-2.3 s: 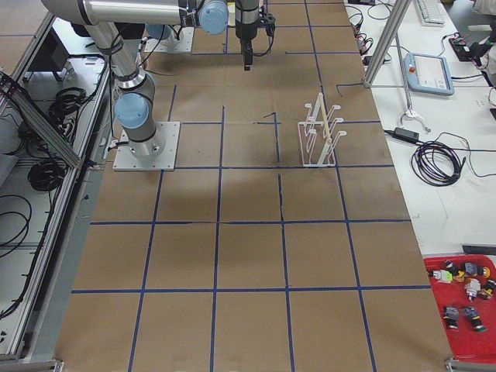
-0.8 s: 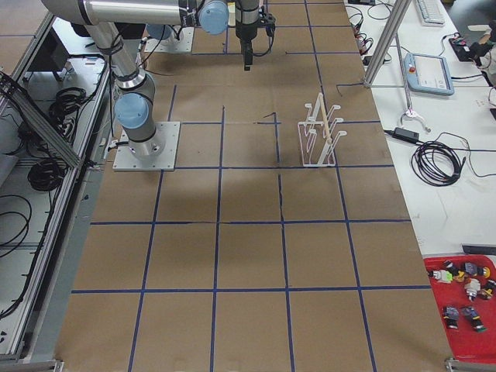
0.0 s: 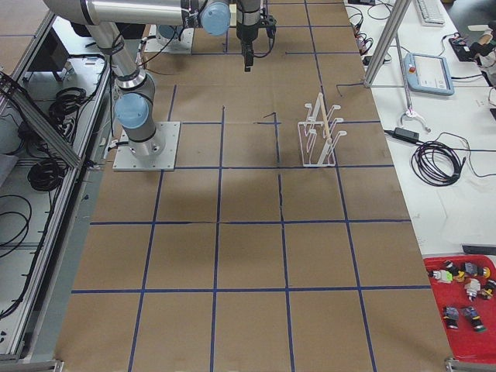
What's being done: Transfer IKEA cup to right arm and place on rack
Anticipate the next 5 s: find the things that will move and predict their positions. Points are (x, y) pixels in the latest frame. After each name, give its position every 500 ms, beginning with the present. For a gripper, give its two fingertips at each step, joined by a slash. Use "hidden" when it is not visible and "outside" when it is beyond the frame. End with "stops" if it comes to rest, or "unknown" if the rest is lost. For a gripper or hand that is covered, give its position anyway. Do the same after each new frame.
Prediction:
robot's left gripper: outside outside outside (265, 2)/(265, 9) (263, 7)/(262, 15) (258, 10)/(258, 18) (258, 11)/(259, 19) (258, 12)/(259, 19) (258, 15)/(258, 15) (261, 4)/(261, 4) outside
robot's right gripper: (245, 56)/(247, 71) (245, 56)/(247, 71) (245, 56)/(247, 71) (245, 56)/(248, 71) (245, 56)/(248, 71) (245, 56)/(248, 71) (245, 56)/(248, 71) (245, 56)/(248, 71) (246, 56)/(248, 71) (246, 56)/(248, 71) (251, 48)/(254, 65)

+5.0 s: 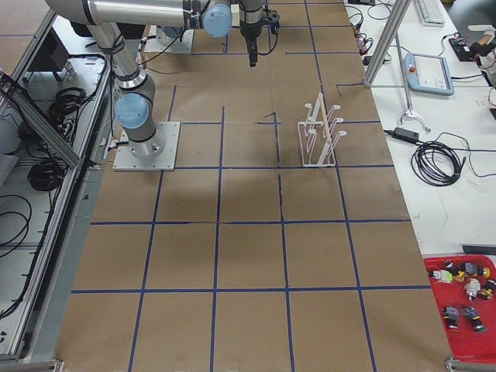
light blue cup: hidden hidden hidden hidden hidden (294, 4) (291, 10) (291, 13) (291, 16) stops
robot's left gripper: outside outside outside outside outside (287, 3)/(286, 3) (286, 13)/(285, 13) (286, 18)/(286, 18) stops
robot's right gripper: (250, 49)/(253, 66) (264, 31)/(265, 51) (276, 24)/(275, 47) (293, 18)/(291, 41) (294, 18)/(289, 40) (288, 16)/(280, 35) (290, 16)/(280, 33) (293, 19)/(284, 36) (299, 17)/(290, 33) (303, 14)/(294, 30) (303, 12)/(294, 29)

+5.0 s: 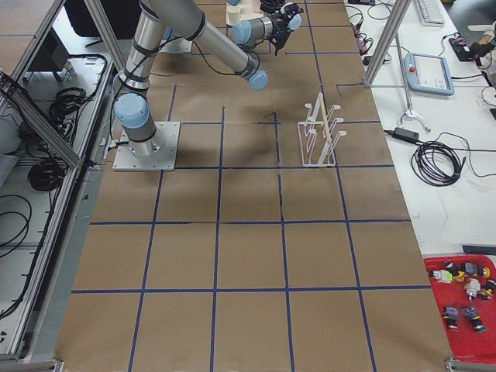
light blue cup: (292, 18) (292, 17) (292, 17) (292, 17) (293, 17) (296, 20) (308, 34) (320, 48) (332, 65) (342, 84) (345, 95)
robot's left gripper: (285, 18)/(285, 18) (285, 18)/(285, 18) (286, 17)/(285, 17) (289, 16)/(282, 18) (291, 10)/(279, 14) outside/(283, 2) outside outside outside outside outside
robot's right gripper: (303, 12)/(294, 29) (302, 13)/(294, 28) (302, 13)/(295, 26) (302, 14)/(296, 25) (302, 13)/(296, 24) (305, 14)/(299, 25) (316, 17)/(314, 32) (327, 31)/(329, 46) (339, 59)/(343, 71) (351, 79)/(355, 90) (354, 87)/(358, 97)

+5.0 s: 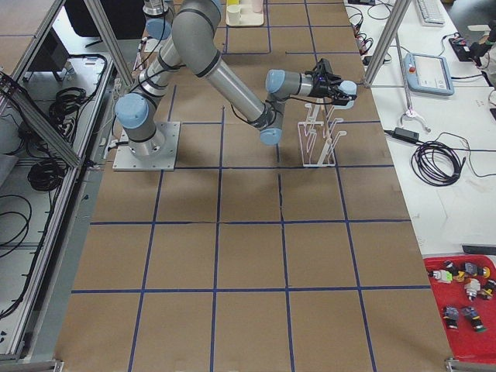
light blue cup: (346, 95) (344, 95) (340, 98) (337, 106) (335, 113) stops
robot's left gripper: outside outside outside outside outside (233, 1)/(233, 9) (234, 11)/(234, 18) (233, 13)/(233, 20) (234, 16)/(234, 18) (240, 8)/(240, 8) outside
robot's right gripper: (354, 86)/(358, 97) (352, 87)/(357, 97) (348, 91)/(352, 102) (346, 92)/(351, 103) (346, 86)/(352, 102) (346, 64)/(354, 79) (336, 21)/(346, 35) outside/(332, 13) outside/(319, 24) (314, 3)/(311, 27) (314, 9)/(309, 31)

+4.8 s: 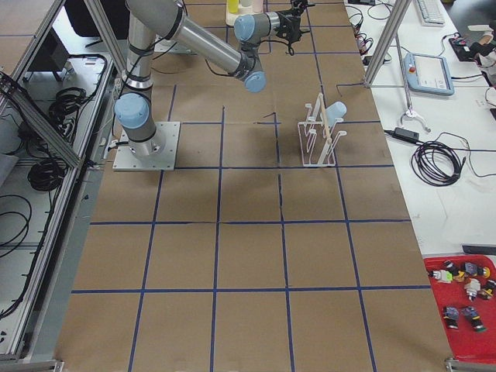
cream white cup: hidden hidden hidden hidden hidden (301, 3) (298, 7) (294, 11) (292, 15) stops
robot's left gripper: outside/(247, 0) outside outside outside outside (296, 1)/(295, 1) (288, 19)/(287, 20) (286, 25)/(286, 25) (286, 19)/(286, 19) stops
robot's right gripper: (314, 7)/(309, 30) (314, 10)/(309, 33) (314, 13)/(309, 36) (312, 15)/(306, 36) (307, 17)/(299, 35) (307, 17)/(299, 34) (307, 18)/(299, 35) (307, 19)/(298, 36) (305, 24)/(296, 41) (306, 21)/(297, 38) (307, 13)/(298, 30)

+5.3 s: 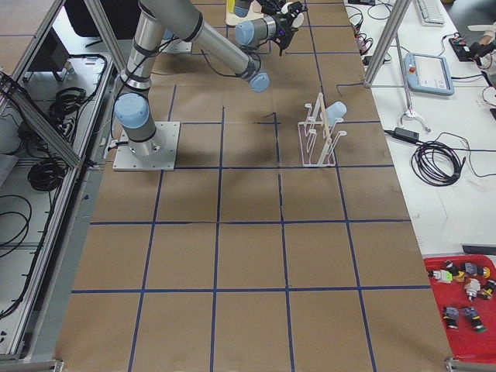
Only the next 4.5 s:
robot's left gripper: (287, 18)/(286, 18) (287, 18)/(286, 18) (287, 18)/(286, 19) (287, 19)/(287, 19) (287, 19)/(287, 19) (287, 19)/(287, 19) (287, 19)/(286, 19) (289, 18)/(284, 19) (293, 12)/(280, 15) outside/(283, 1)

